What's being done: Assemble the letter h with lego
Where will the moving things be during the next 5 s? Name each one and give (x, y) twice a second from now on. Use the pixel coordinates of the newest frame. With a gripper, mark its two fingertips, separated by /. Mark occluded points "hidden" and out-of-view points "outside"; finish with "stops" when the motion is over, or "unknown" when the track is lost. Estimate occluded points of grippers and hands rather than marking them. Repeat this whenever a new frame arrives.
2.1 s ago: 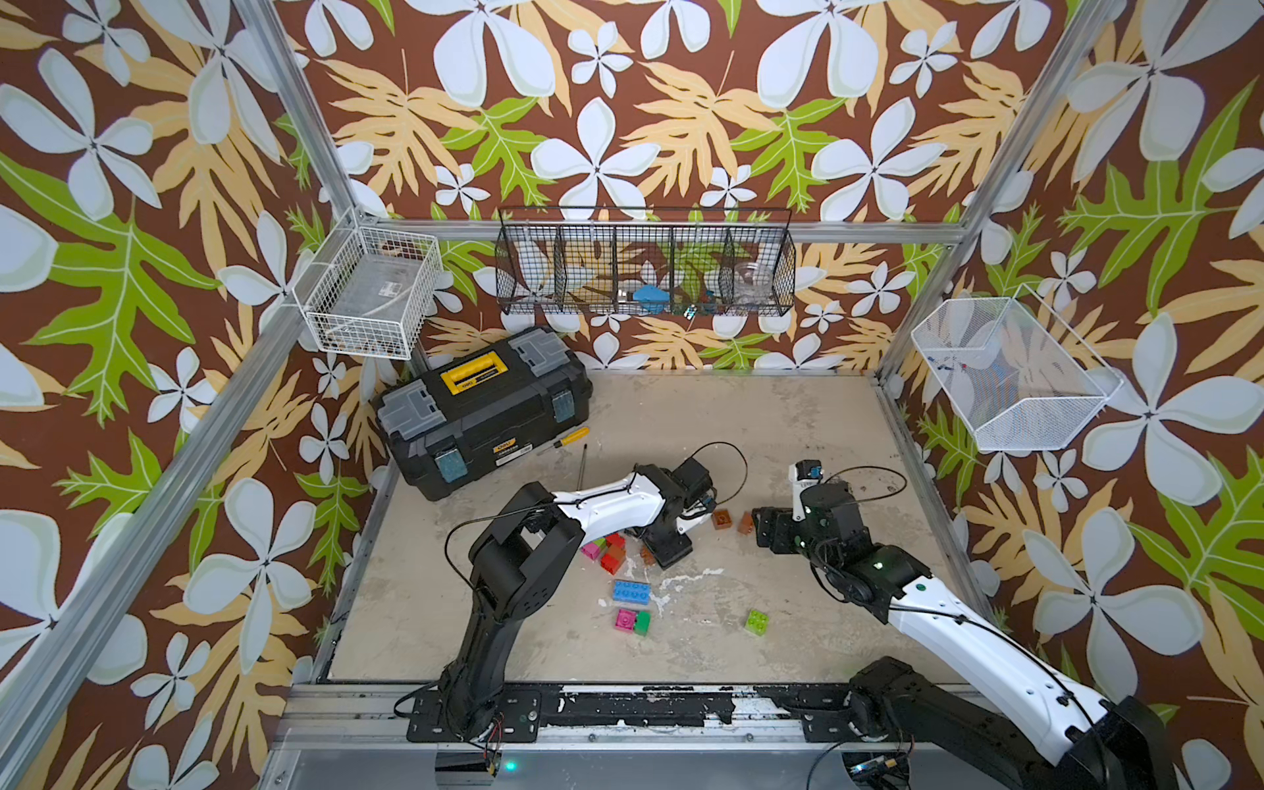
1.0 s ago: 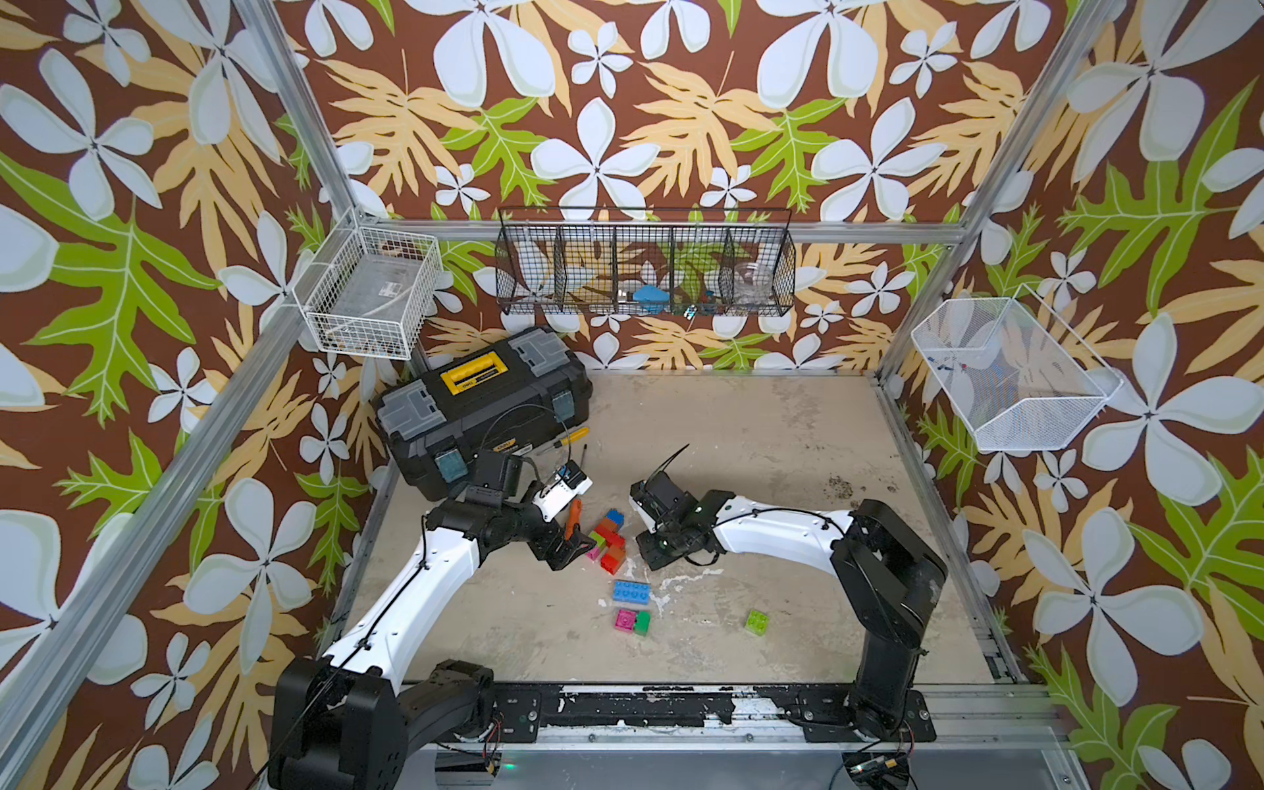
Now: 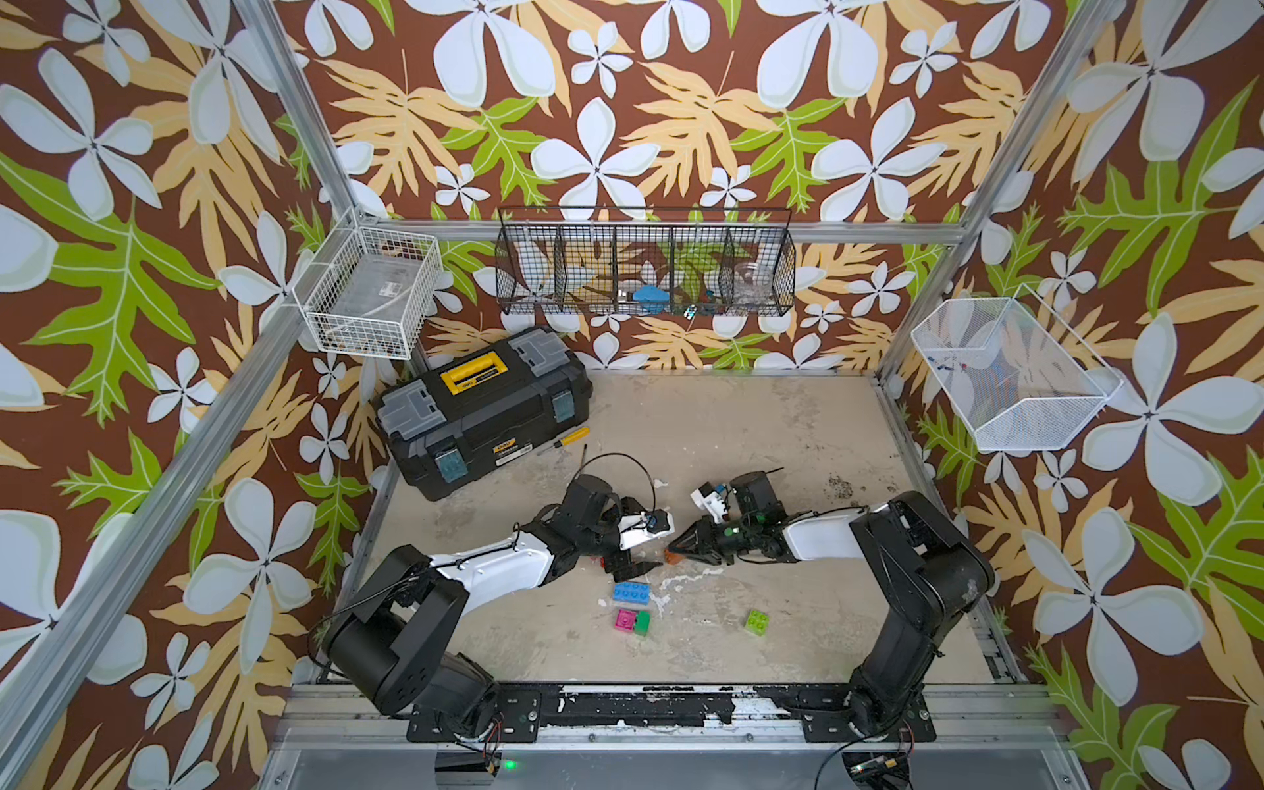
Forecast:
orange lego brick: hidden hidden hidden hidden hidden (747, 523) hidden hidden hidden (679, 525) (671, 528)
robot's left gripper: (651, 517)/(659, 562) (666, 529)/(678, 566) (671, 542)/(681, 568) (677, 548)/(683, 563) (674, 541)/(679, 556) (676, 534)/(682, 550) (656, 515)/(668, 545) (615, 504)/(632, 535) (622, 476)/(643, 501) (650, 509)/(667, 518) (663, 523)/(677, 533)
robot's right gripper: (671, 550)/(676, 553) (677, 548)/(682, 552) (678, 548)/(683, 552) (679, 549)/(684, 553) (690, 522)/(705, 529) (753, 499)/(776, 507) (750, 510)/(773, 515) (738, 516)/(759, 523) (740, 510)/(750, 510) (687, 534)/(694, 523) (672, 528)/(679, 517)

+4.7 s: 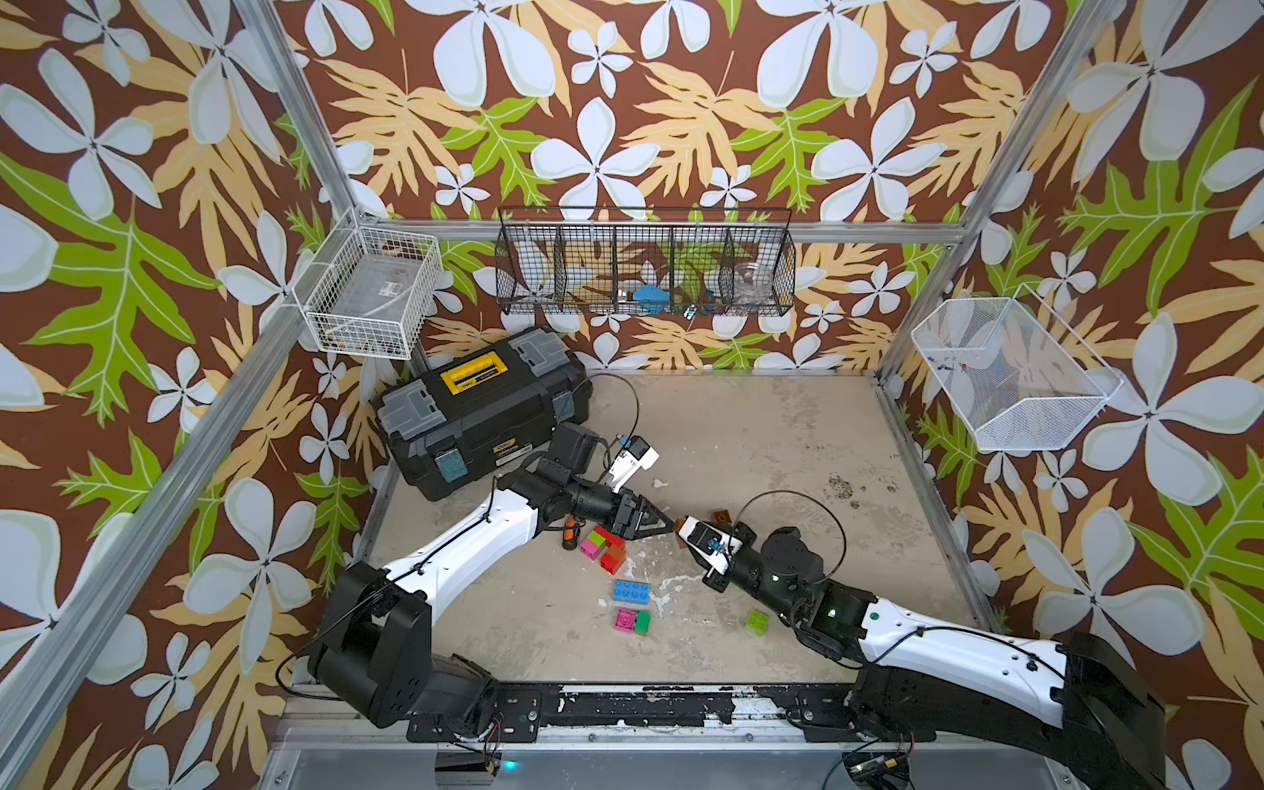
orange lego brick: (679, 525) (666, 529) hidden hidden (670, 539) (662, 567) (662, 571) (673, 545) hidden hidden hidden
robot's left gripper: (658, 518)/(674, 527) (668, 528)/(681, 537) (667, 524)/(680, 534) (675, 529)/(683, 536) (667, 535)/(672, 549) (661, 557)/(662, 576) (660, 559)/(660, 578) (620, 512)/(638, 562) (513, 468)/(558, 487) (478, 476)/(528, 484) (481, 475)/(531, 483)
robot's right gripper: (678, 530)/(686, 519) (667, 526)/(674, 515) (664, 534)/(671, 522) (667, 535)/(675, 521) (681, 550)/(701, 529) (660, 556)/(679, 558) (651, 569)/(661, 571) (668, 530)/(680, 531) (679, 523)/(692, 519) (677, 533)/(689, 529) (681, 537)/(693, 533)

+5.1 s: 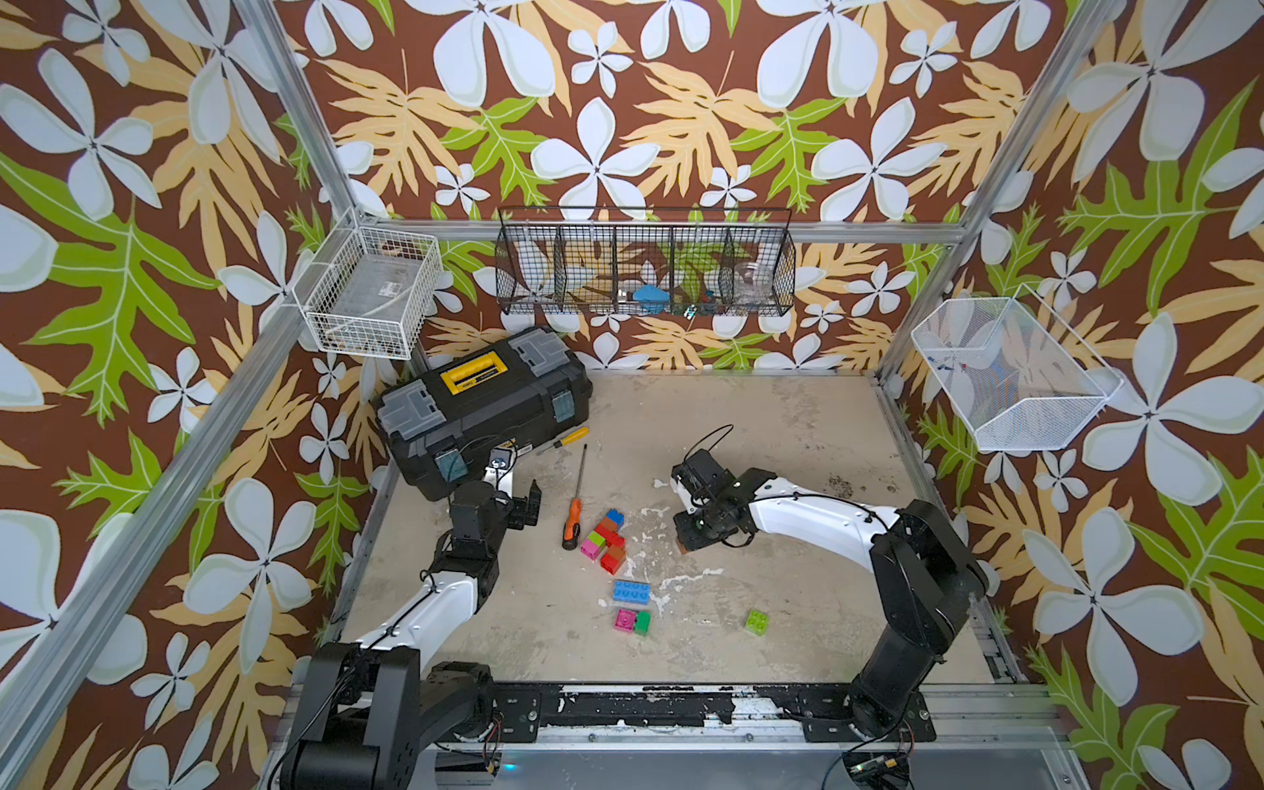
brown lego brick: hidden hidden hidden hidden hidden hidden hidden (690, 502) (664, 512) (664, 519) (675, 496)
robot's left gripper: (481, 475)/(531, 483) (481, 475)/(531, 483) (480, 474)/(531, 482) (481, 475)/(531, 483) (496, 476)/(543, 490) (523, 484)/(565, 509) (555, 446)/(588, 475) (640, 498)/(644, 507) (659, 520)/(657, 520) (659, 523)/(658, 523) (672, 496)/(680, 504)
robot's right gripper: (681, 539)/(694, 535) (680, 541)/(692, 537) (669, 532)/(681, 526) (655, 517)/(678, 510) (709, 518)/(734, 511) (719, 521)/(735, 517) (691, 521)/(703, 513) (680, 506)/(691, 491) (648, 520)/(657, 502) (645, 531)/(656, 505) (718, 494)/(757, 469)

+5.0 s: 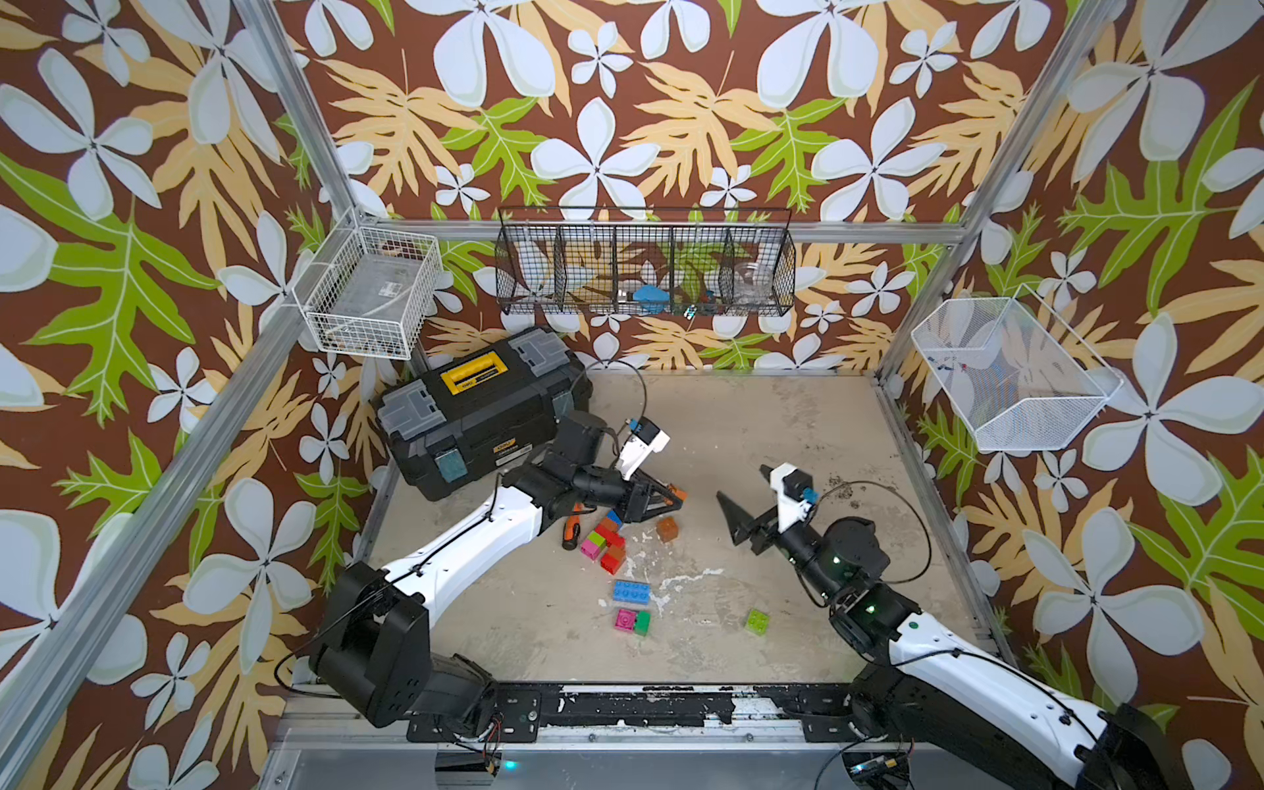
brown lego brick: (675, 496) (704, 548) (702, 543) (699, 539) (699, 539) (699, 539) (699, 539) hidden hidden hidden hidden
robot's left gripper: (672, 496)/(680, 504) (692, 542)/(700, 556) (693, 526)/(706, 555) (668, 487)/(687, 520) (553, 484)/(582, 503) (517, 489)/(550, 502) (510, 483)/(543, 495) stops
robot's right gripper: (718, 494)/(757, 469) (771, 501)/(808, 517) (752, 582)/(783, 595) (746, 615)/(774, 624) (742, 613)/(757, 617) (733, 612)/(761, 616) (730, 599)/(746, 599) (695, 542)/(709, 537) stops

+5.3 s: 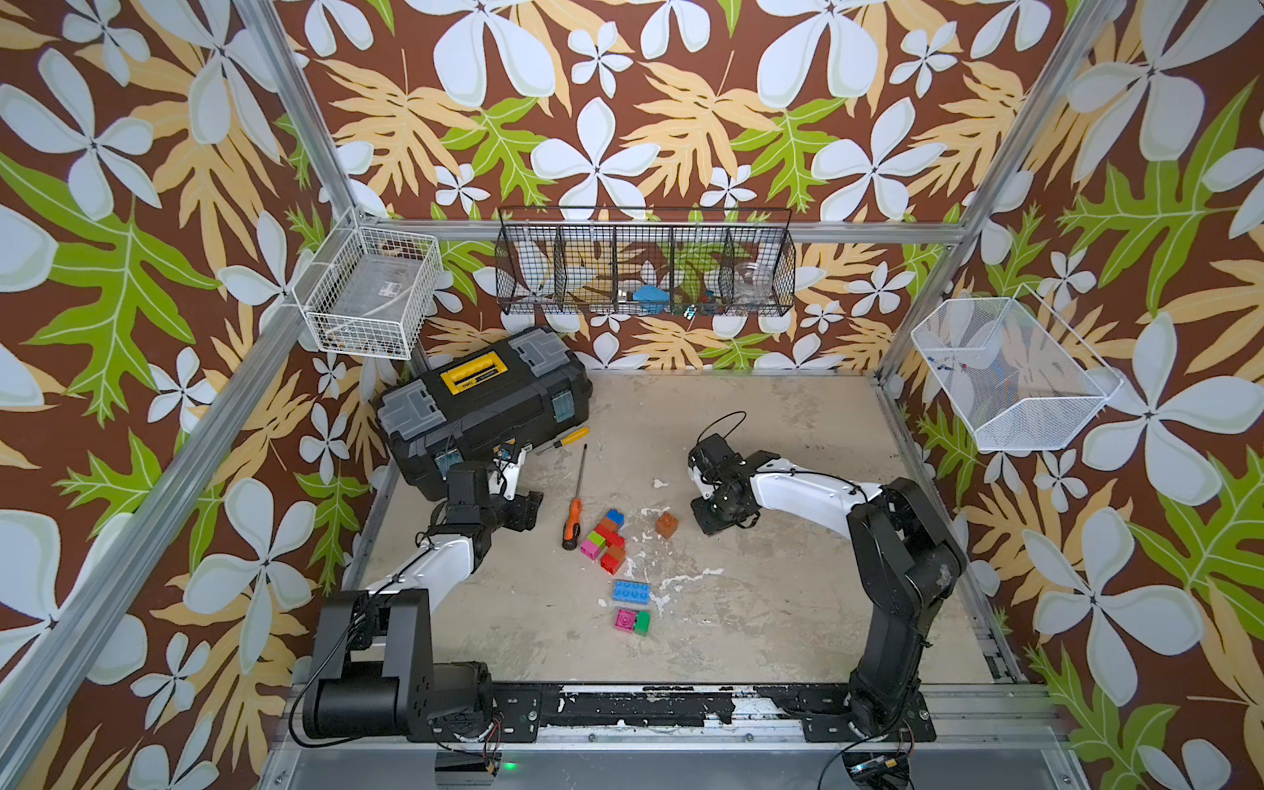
dark green lego brick: (642, 622) (642, 622) hidden hidden (642, 610) (659, 558) (658, 535) (651, 526) (664, 565) hidden (675, 569)
robot's left gripper: (507, 487)/(540, 496) (508, 487)/(541, 496) (507, 491)/(540, 499) (509, 492)/(541, 500) (522, 461)/(552, 472) (636, 514)/(650, 527) (652, 528)/(663, 536) (657, 531)/(664, 537) (663, 559)/(671, 574) (673, 565)/(681, 586) (636, 507)/(657, 540)
robot's right gripper: (702, 525)/(718, 519) (692, 521)/(713, 509) (647, 636)/(652, 602) (641, 632)/(645, 611) (644, 614)/(648, 597) (665, 550)/(675, 535) (654, 543)/(665, 528) (655, 551)/(674, 525) (744, 528)/(776, 521) (747, 538)/(776, 544) (715, 552)/(739, 544)

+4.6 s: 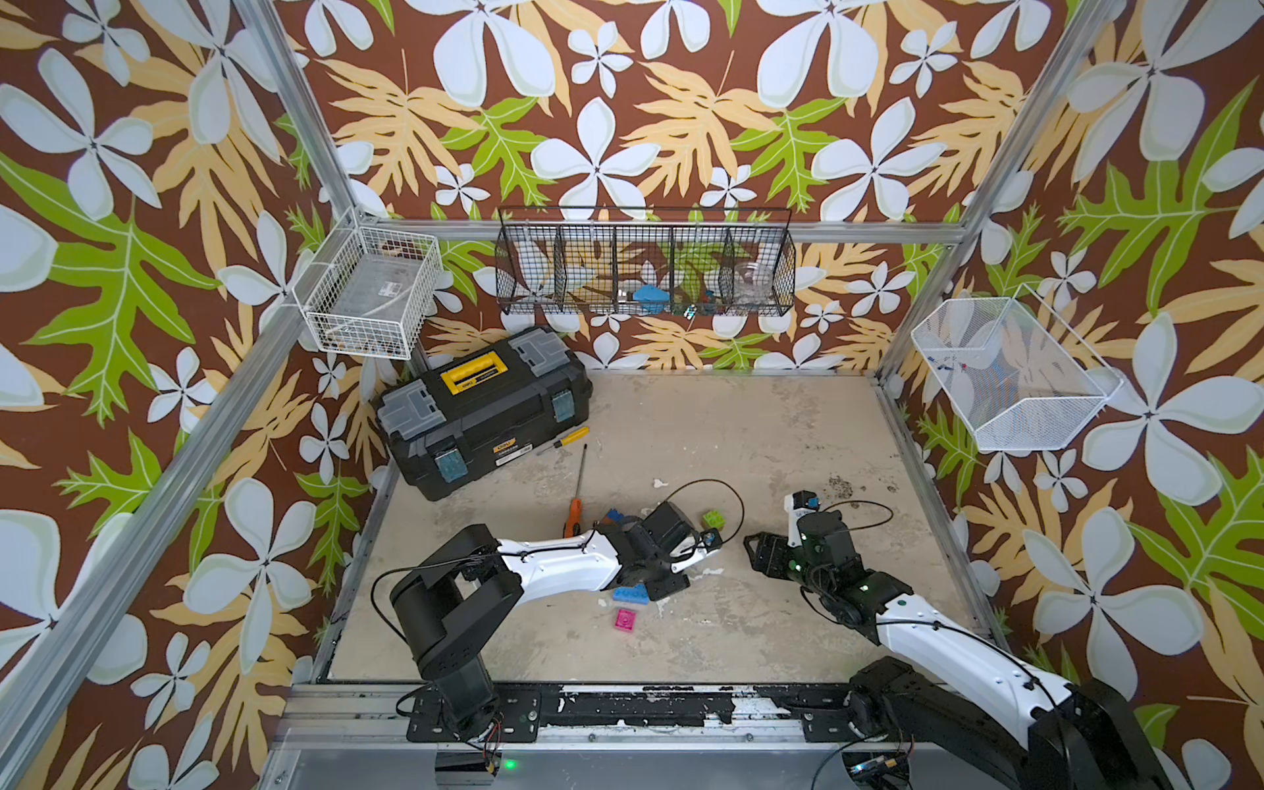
pink lego brick: (624, 618) (624, 618) (624, 618) (624, 618) (622, 614) (653, 550) (655, 539) (649, 547) hidden hidden hidden
robot's left gripper: (672, 557)/(682, 584) (612, 500)/(635, 530) (552, 498)/(579, 515) (549, 498)/(577, 516) (553, 491)/(579, 510) (626, 496)/(633, 517) (650, 533)/(644, 541) (651, 542)/(647, 544) (652, 516)/(656, 524) (663, 594)/(667, 612) (664, 584)/(671, 618)
robot's right gripper: (746, 541)/(774, 547) (695, 569)/(716, 554) (631, 636)/(639, 599) (615, 628)/(621, 601) (615, 614)/(620, 596) (644, 548)/(655, 530) (645, 544)/(657, 525) (632, 551)/(643, 531) (662, 579)/(689, 532) (738, 502)/(779, 498) (733, 519)/(771, 518)

